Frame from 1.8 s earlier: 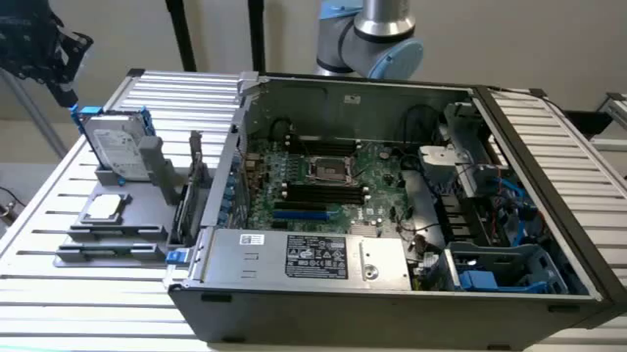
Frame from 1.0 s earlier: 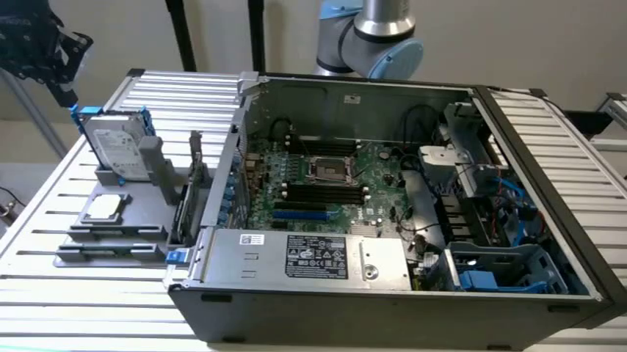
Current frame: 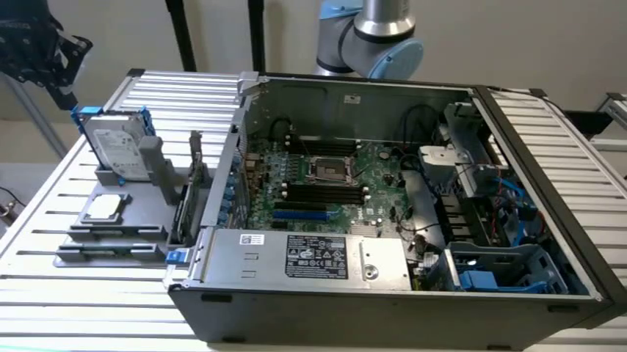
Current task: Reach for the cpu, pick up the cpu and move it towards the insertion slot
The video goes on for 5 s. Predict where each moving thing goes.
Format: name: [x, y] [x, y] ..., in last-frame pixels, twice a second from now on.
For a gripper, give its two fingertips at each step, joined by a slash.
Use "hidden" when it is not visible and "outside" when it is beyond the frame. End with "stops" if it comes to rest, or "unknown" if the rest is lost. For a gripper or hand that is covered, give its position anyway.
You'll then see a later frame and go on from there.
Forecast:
gripper: [70, 106]/[69, 106] [65, 113]/[64, 113] [57, 121]/[56, 121] [54, 127]/[53, 127] [55, 128]/[54, 128] [58, 129]/[51, 128] [67, 128]/[42, 128] [74, 127]/[33, 126] [81, 129]/[28, 129] [84, 134]/[32, 134] [87, 139]/[35, 139]

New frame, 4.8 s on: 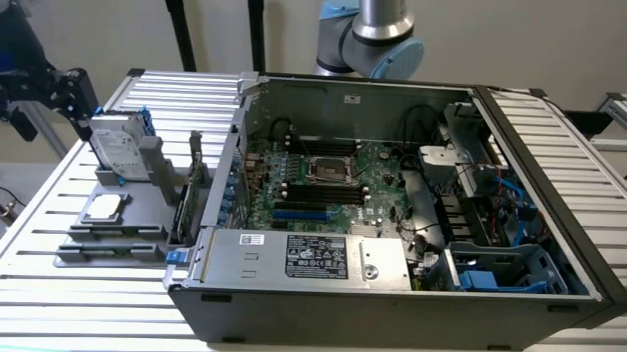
gripper: [86, 137]/[34, 137] [88, 142]/[38, 142] [91, 147]/[41, 147] [94, 151]/[45, 152] [97, 156]/[48, 156] [99, 160]/[51, 161] [102, 164]/[55, 165] [104, 168]/[58, 169] [106, 172]/[61, 173] [109, 176]/[63, 178] [110, 182]/[65, 184]

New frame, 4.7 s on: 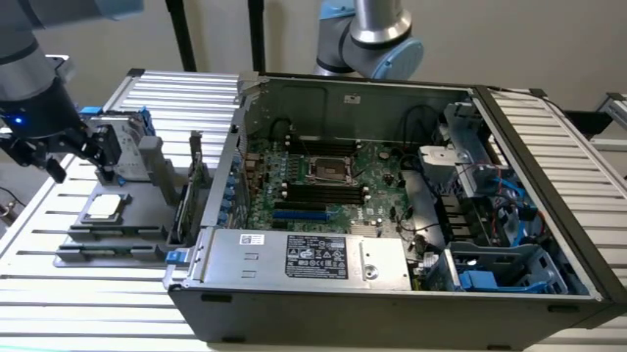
gripper: [109, 178]/[64, 180] [110, 185]/[65, 187] [110, 193]/[65, 195] [114, 197]/[70, 199] [118, 200]/[74, 202] [118, 201]/[75, 203] [119, 201]/[76, 203] [121, 201]/[78, 202] stops

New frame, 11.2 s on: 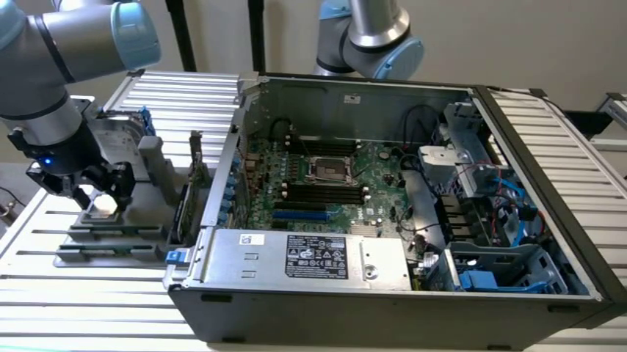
square silver CPU: [104, 206] [104, 206] [104, 206] [104, 206] [104, 206] [104, 206] [102, 203] [97, 196] [91, 185] [87, 177] [86, 171]
gripper: [124, 206]/[88, 206] [121, 207]/[91, 206] [121, 207]/[92, 207] [120, 207]/[93, 207] [120, 207]/[93, 207] [120, 207]/[93, 207] [119, 204]/[91, 204] [114, 196]/[85, 196] [108, 187]/[79, 187] [104, 178]/[74, 178] [105, 172]/[74, 171]

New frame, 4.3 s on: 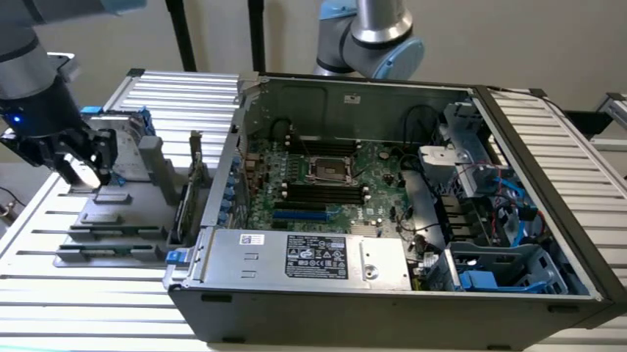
square silver CPU: [87, 179] [87, 174] [86, 168] [87, 162] [84, 154] [81, 145] [79, 138] [77, 131] [76, 125] [78, 118] [94, 113]
gripper: [106, 182]/[76, 182] [104, 174]/[73, 174] [107, 169]/[75, 168] [108, 163]/[76, 163] [106, 156]/[73, 156] [103, 147]/[69, 146] [100, 139]/[66, 138] [99, 133]/[64, 132] [97, 127]/[61, 126] [100, 120]/[63, 119] [113, 114]/[76, 113]

